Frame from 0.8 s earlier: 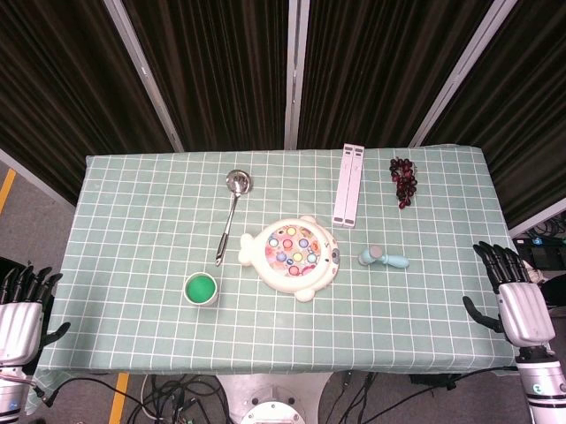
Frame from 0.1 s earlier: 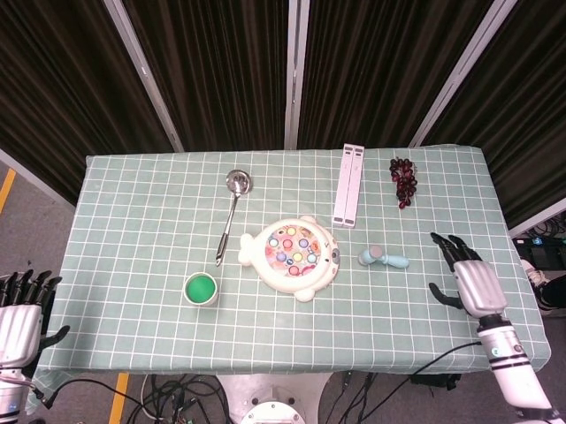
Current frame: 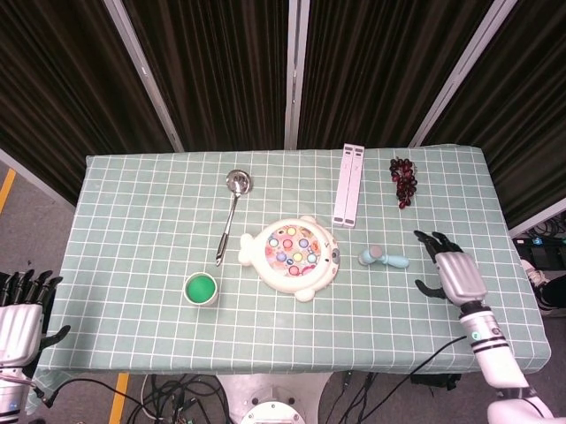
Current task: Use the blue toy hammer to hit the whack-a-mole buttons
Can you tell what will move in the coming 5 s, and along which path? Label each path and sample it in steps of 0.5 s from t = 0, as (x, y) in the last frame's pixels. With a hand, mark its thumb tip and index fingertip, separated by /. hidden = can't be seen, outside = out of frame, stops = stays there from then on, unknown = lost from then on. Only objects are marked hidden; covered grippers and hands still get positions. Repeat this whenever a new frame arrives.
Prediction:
blue toy hammer: (382, 257) (382, 257) (382, 257) (382, 257) (382, 257) (381, 255) (373, 253) (352, 252) (327, 248) (321, 249) (316, 245)
left robot hand: (70, 327)/(63, 277) (69, 328)/(61, 279) (67, 329)/(59, 281) (66, 330)/(58, 281) (66, 330)/(58, 282) (66, 330)/(58, 282) (65, 330)/(58, 282) (65, 331)/(56, 282) (63, 331)/(44, 284) stops
right robot hand: (417, 281)/(415, 231) (391, 270)/(388, 240) (380, 265)/(377, 244) (378, 264)/(376, 245) (378, 262)/(376, 245) (377, 260)/(378, 244) (370, 257)/(370, 243) (351, 256)/(346, 241) (326, 251)/(317, 236) (319, 253)/(311, 237) (314, 249)/(306, 233)

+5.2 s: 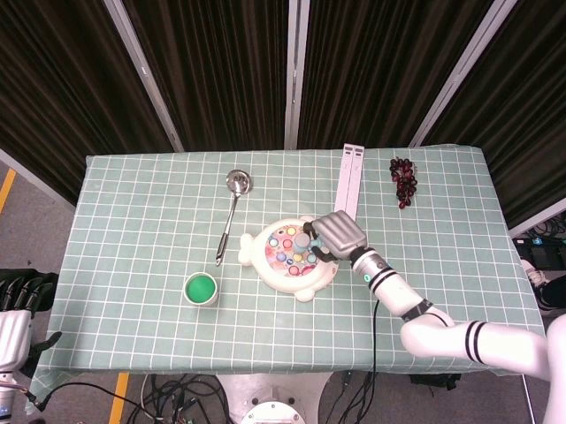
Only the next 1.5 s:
blue toy hammer: (316, 243) (379, 244) (382, 247) (384, 240)
left robot hand: (60, 333)/(42, 285) (65, 329)/(57, 280) (67, 329)/(58, 281) (62, 328)/(49, 279)
right robot hand: (313, 247)/(305, 231) (376, 249)/(372, 232) (384, 254)/(378, 234) (396, 256)/(386, 217)

